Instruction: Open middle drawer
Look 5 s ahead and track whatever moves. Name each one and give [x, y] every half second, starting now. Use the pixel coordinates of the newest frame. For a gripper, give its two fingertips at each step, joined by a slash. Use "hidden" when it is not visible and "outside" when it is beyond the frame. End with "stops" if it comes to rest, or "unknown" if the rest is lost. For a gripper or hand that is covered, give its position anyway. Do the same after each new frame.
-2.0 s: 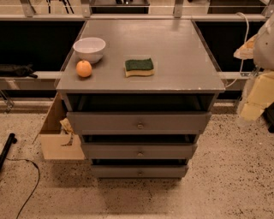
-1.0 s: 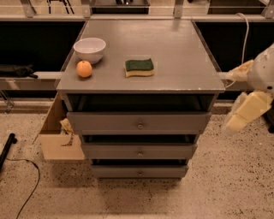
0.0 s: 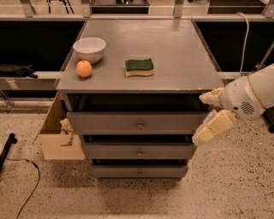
robot gripper: [195, 142]/[200, 98] [187, 149]/[203, 109] [179, 156]/[206, 121] [172, 146]/[199, 118] [162, 148]/[189, 121] [155, 153]/[182, 130] [149, 161]/[178, 141] [148, 166]/[176, 147] [146, 176]/[173, 160] [141, 178]/[167, 161] [138, 177]/[164, 160]

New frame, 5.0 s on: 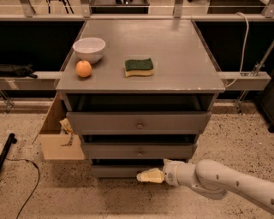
robot gripper: [138, 177]/[164, 160] [139, 173]/[167, 158] [142, 169]/[170, 155] [146, 165]/[175, 152] [146, 163]/[175, 149] [143, 159]/[172, 144] [137, 152]/[165, 135] [137, 153]/[165, 135] [138, 156]/[167, 137] [140, 155]/[168, 137] [140, 153]/[168, 135]

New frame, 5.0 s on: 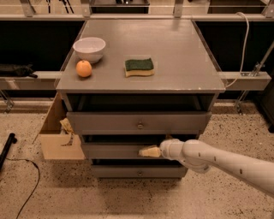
robot gripper: [140, 153]/[168, 135] [141, 152]/[168, 135] [140, 156]/[168, 138] [139, 154]/[165, 137] [138, 153]/[162, 137] [143, 148]/[156, 138] [145, 146]/[153, 139] [146, 146]/[152, 141] [147, 146]/[151, 142] stops

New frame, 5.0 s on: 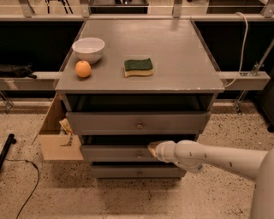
robot gripper: [148, 146]/[150, 143] [146, 148]/[151, 143] [139, 153]/[152, 142] [138, 159]/[165, 139] [139, 159]/[167, 138] [141, 159]/[168, 138] [142, 160]/[170, 139] [142, 161]/[170, 138] [142, 163]/[169, 136] stops

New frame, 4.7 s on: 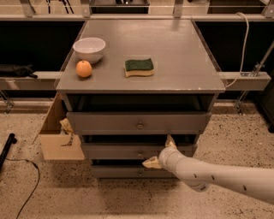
robot gripper: [143, 164]/[169, 136] [142, 165]/[168, 137] [143, 168]/[169, 140] [144, 171]/[169, 143] [142, 171]/[165, 141] [140, 171]/[162, 140] [140, 168]/[162, 138] [140, 164]/[161, 135] [142, 166]/[163, 137] [145, 169]/[166, 139] [145, 169]/[164, 138]

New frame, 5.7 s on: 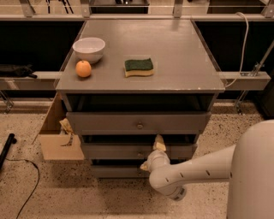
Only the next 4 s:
robot gripper: [141, 168]/[159, 136] [140, 166]/[160, 136] [143, 163]/[165, 136] [145, 161]/[171, 136] [144, 163]/[169, 138] [144, 163]/[169, 138] [144, 166]/[168, 140] [144, 165]/[168, 139] [144, 162]/[167, 136]

